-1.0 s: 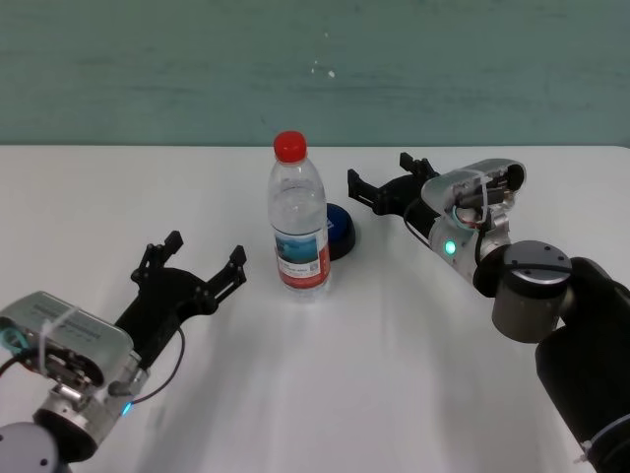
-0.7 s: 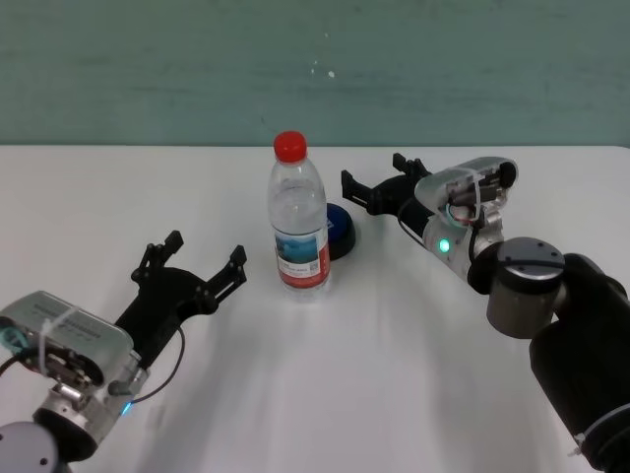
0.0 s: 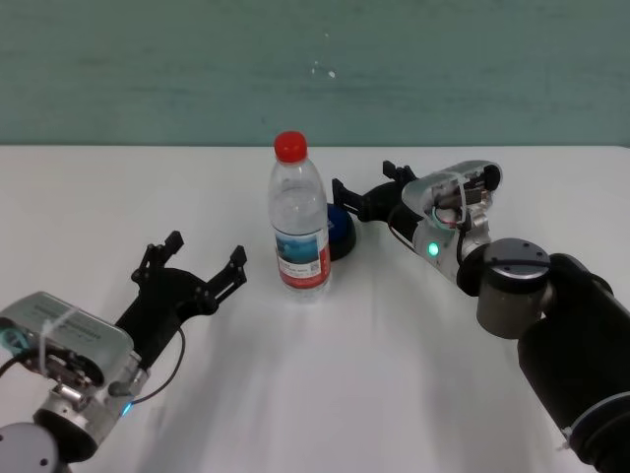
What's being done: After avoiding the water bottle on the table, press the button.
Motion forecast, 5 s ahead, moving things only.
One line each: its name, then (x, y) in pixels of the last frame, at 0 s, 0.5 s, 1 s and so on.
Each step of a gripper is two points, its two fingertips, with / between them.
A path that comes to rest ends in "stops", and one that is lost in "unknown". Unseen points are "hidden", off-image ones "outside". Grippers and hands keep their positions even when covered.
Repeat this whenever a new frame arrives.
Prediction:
robot's right gripper: (330, 178)/(377, 162) (327, 187)/(374, 171) (326, 193)/(372, 177) (329, 189)/(376, 174) (346, 179)/(395, 165) (371, 175)/(422, 163) (385, 178)/(438, 167) (392, 185)/(447, 174) (396, 192)/(453, 181) (391, 200)/(449, 188) (382, 209)/(441, 195)

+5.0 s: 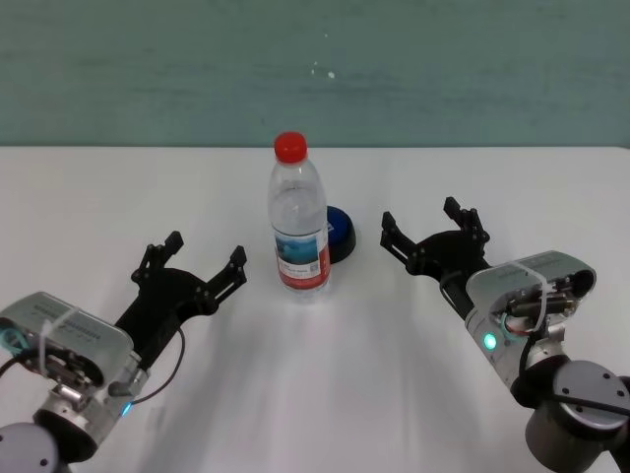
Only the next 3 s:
robot's right gripper: (382, 209)/(441, 195) (372, 217)/(432, 202) (364, 225)/(423, 209) stops

